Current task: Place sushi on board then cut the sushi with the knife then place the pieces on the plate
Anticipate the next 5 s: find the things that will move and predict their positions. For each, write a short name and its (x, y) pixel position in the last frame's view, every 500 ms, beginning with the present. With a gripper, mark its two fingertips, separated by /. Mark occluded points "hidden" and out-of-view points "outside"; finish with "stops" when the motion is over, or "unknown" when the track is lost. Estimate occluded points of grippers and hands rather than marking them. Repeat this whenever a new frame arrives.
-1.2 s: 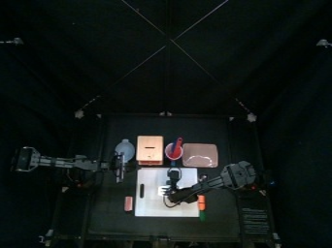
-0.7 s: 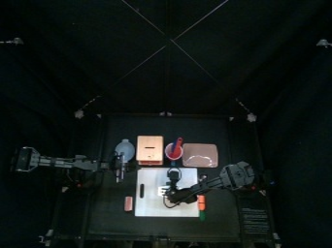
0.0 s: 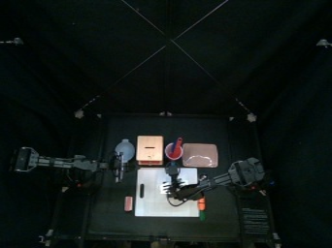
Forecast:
robot's right gripper: (164, 183)/(175, 181) (166, 173)/(175, 167) (177, 156)/(185, 149) (184, 144)/(190, 136) (179, 139)/(184, 132) (176, 140)/(180, 132) (176, 144)/(180, 136) (176, 145)/(180, 138) (176, 146)/(180, 139) stops

